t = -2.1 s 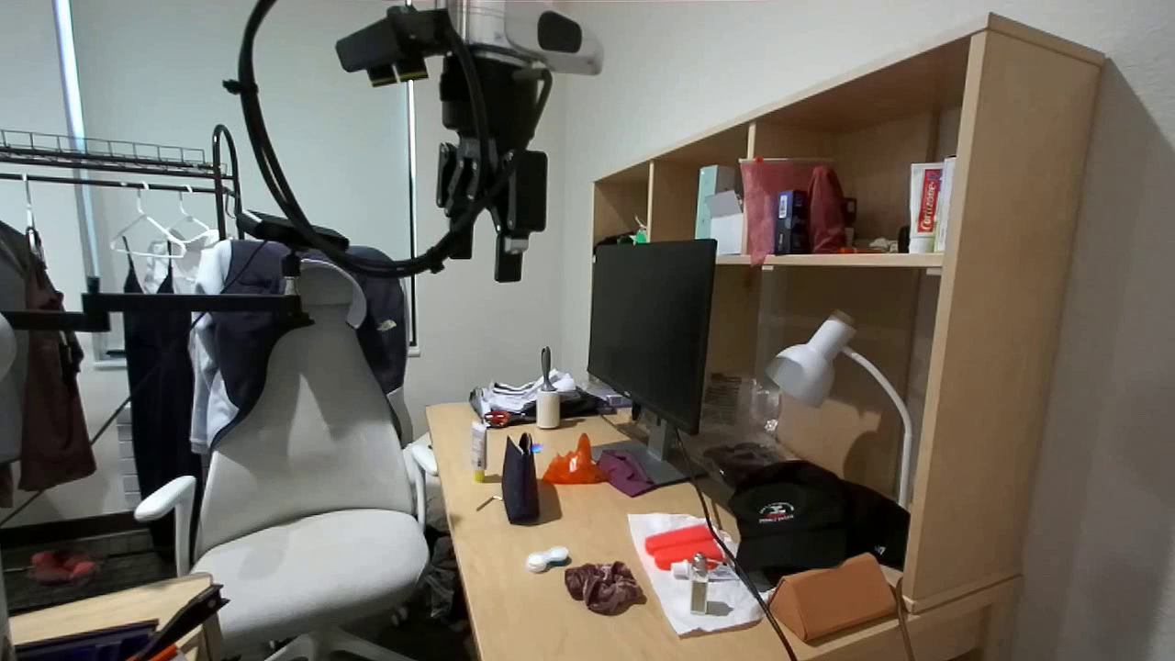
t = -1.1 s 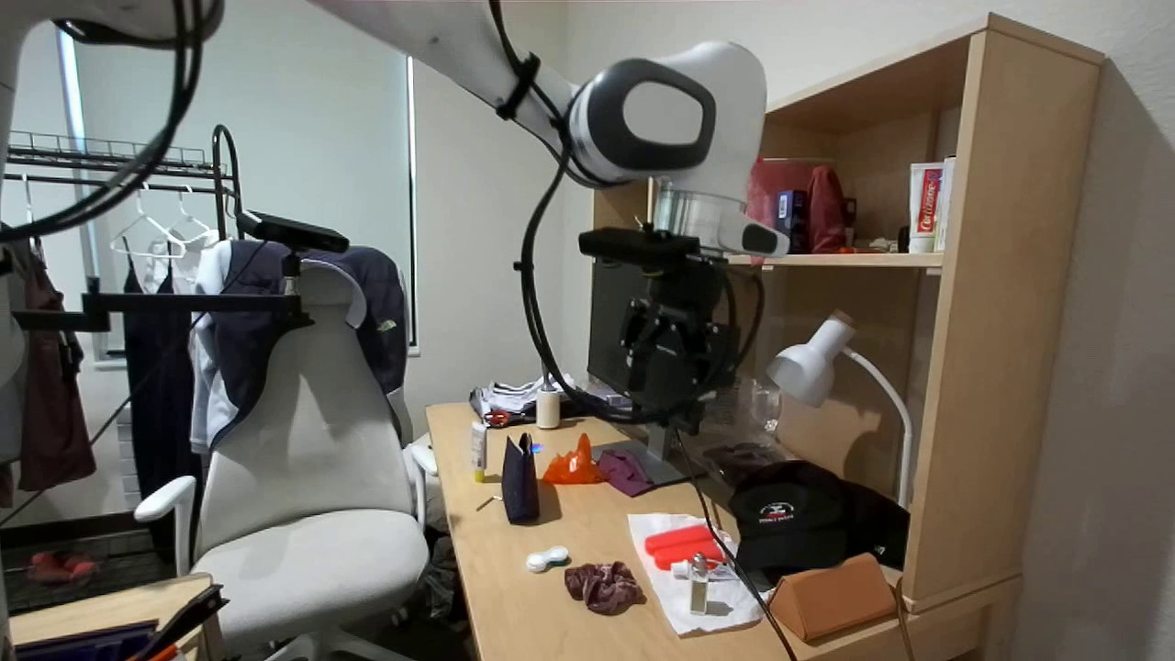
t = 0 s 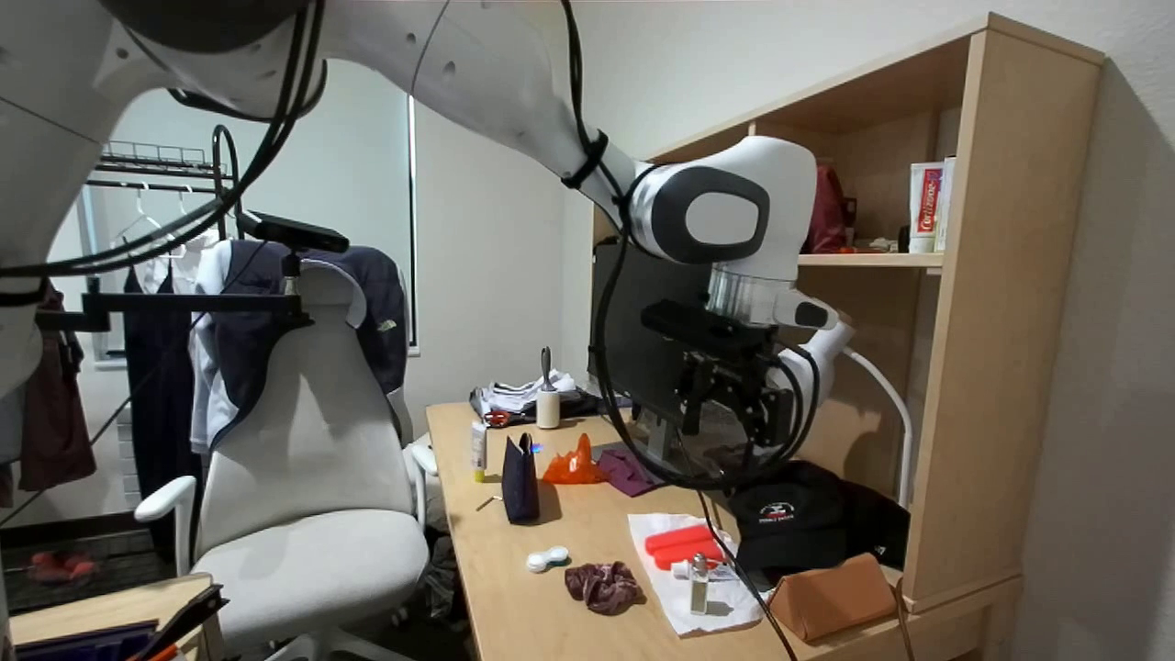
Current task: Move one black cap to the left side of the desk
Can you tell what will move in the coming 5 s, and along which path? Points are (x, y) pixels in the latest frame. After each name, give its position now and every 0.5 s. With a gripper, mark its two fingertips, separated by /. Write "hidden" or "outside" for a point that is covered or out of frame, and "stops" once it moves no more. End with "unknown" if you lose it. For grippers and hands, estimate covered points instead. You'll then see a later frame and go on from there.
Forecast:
gripper: (746, 471)/(691, 437) (751, 480)/(709, 433) (741, 510)/(713, 454) (721, 503)/(696, 449) (725, 503)/(700, 450) (751, 538)/(741, 483) (766, 567)/(767, 512) (747, 570)/(750, 516) (751, 560)/(750, 530) (751, 546)/(751, 541) (758, 577)/(756, 545)

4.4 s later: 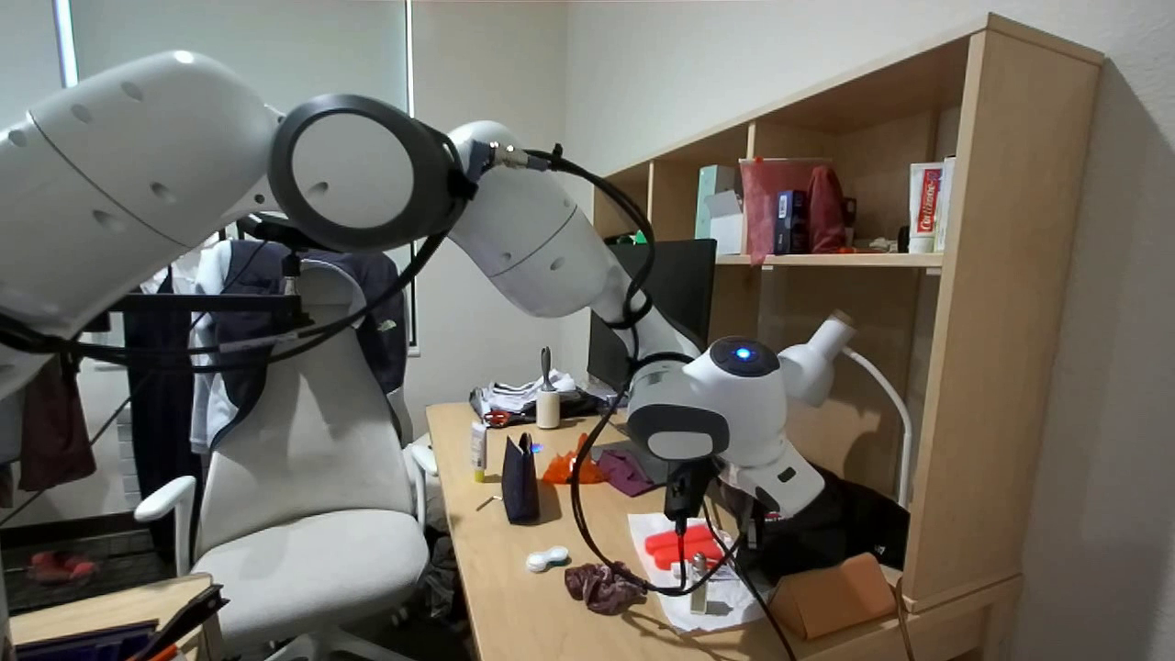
gripper: (751, 547)/(751, 540) (755, 570)/(754, 544) (768, 588)/(761, 536) (761, 580)/(753, 525) (769, 580)/(758, 532) (771, 554)/(763, 533) (772, 528)/(769, 522) (766, 479)/(763, 473) (730, 458)/(726, 449) (727, 511)/(713, 474) (745, 547)/(726, 489)

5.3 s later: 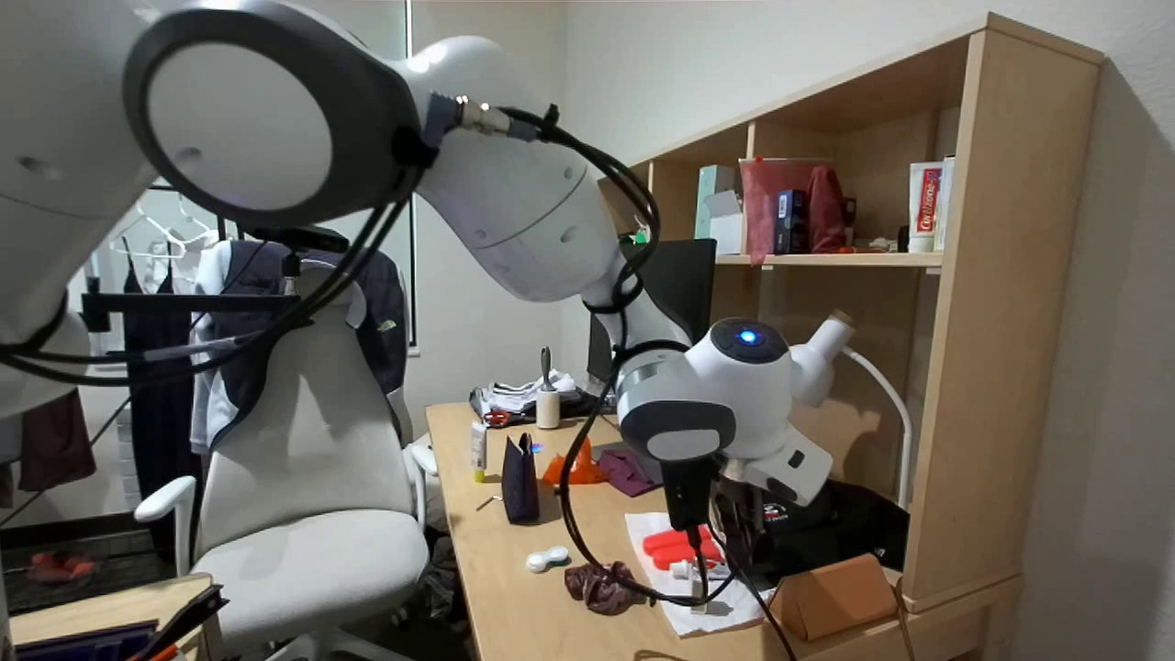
black cap with white logo: (780, 521) (781, 522) (783, 524) (786, 523) (787, 514) (787, 506) (781, 500) (770, 487) (755, 463) (741, 439) (665, 433)
brown glasses case: (834, 597) (834, 597) (836, 595) (840, 588) (837, 578) (835, 572) (838, 585) (841, 598) stops
gripper: (752, 556)/(735, 499) (765, 571)/(749, 515) (767, 588)/(755, 539) (765, 570)/(759, 547) (757, 539)/(755, 531) (761, 522)/(760, 517) (764, 521)/(762, 517) (753, 511)/(752, 506) (736, 461)/(734, 457) (707, 407)/(704, 404) (616, 389)/(614, 386)

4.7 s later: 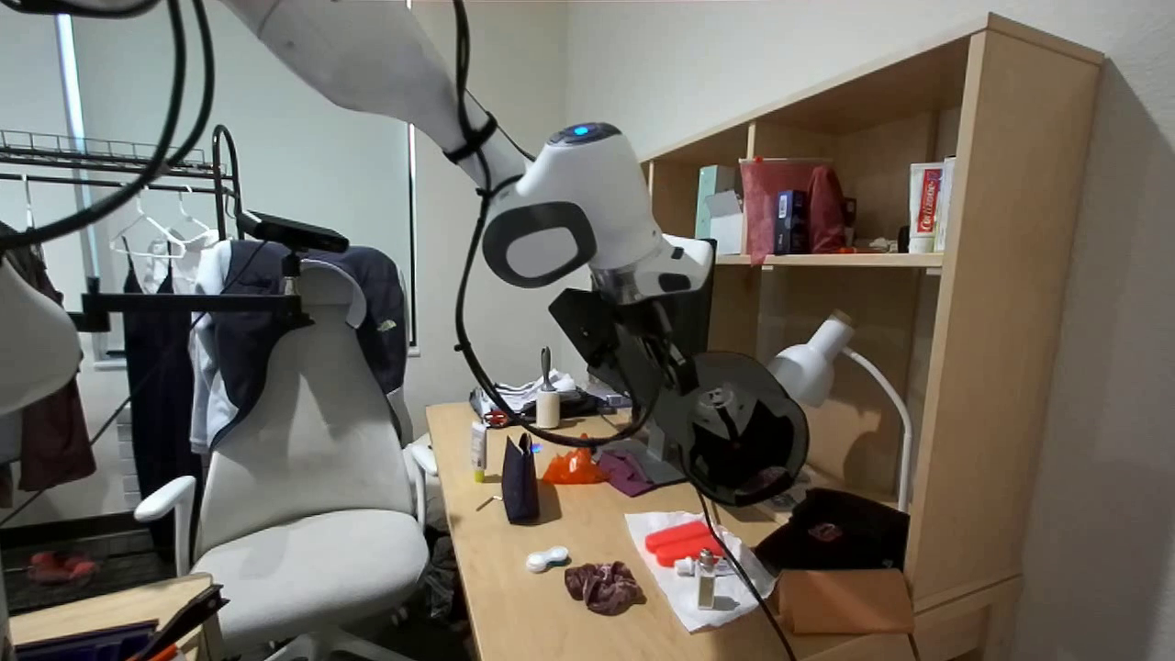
black cap with white logo: (734, 428) (620, 437) (584, 447) (568, 453) (517, 441) (466, 428) (454, 398) (473, 366) (481, 352) (507, 349) (529, 370)
gripper: (677, 391)/(674, 388) (554, 395)/(552, 393) (540, 400)/(538, 397) (528, 395)/(525, 393) (478, 364)/(475, 363) (437, 374)/(433, 373) (434, 354)/(429, 354) (459, 318)/(454, 318) (459, 317)/(455, 316) (492, 309)/(488, 309) (519, 340)/(516, 339)

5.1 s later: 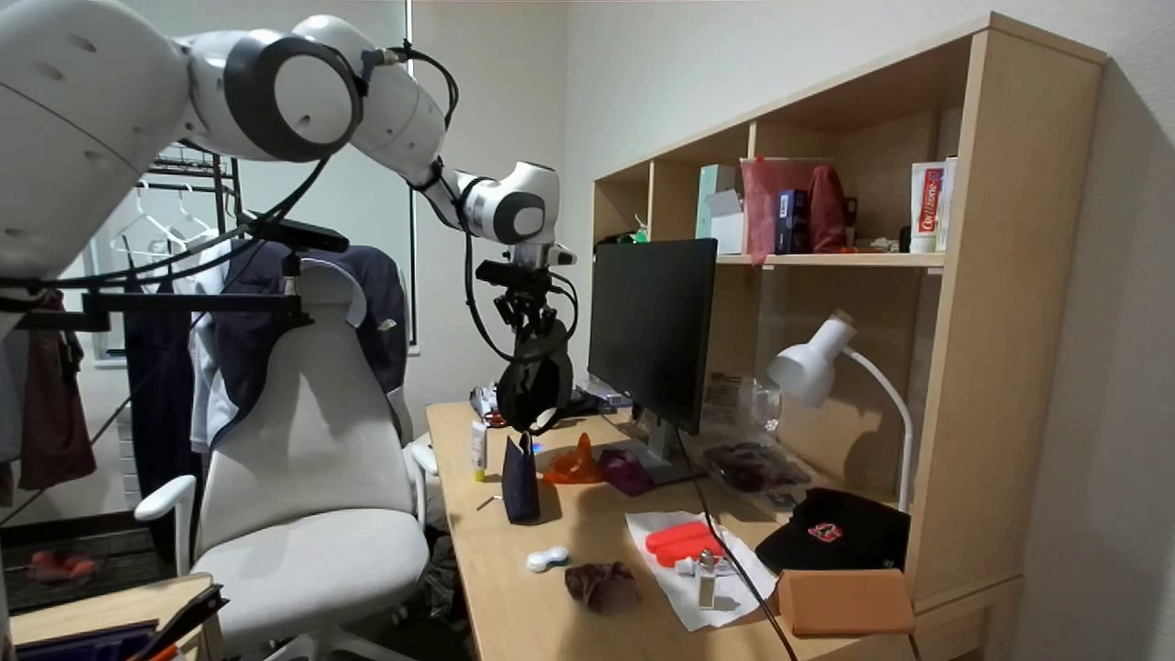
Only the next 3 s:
black cap with white logo: (534, 376) (551, 393) (561, 436) (566, 460) stops
gripper: (523, 346)/(520, 345) (537, 361)/(534, 360) (549, 377)/(536, 371) (570, 366)/(542, 356) (572, 303)/(541, 300) (556, 258)/(525, 261) (533, 260)/(508, 261)

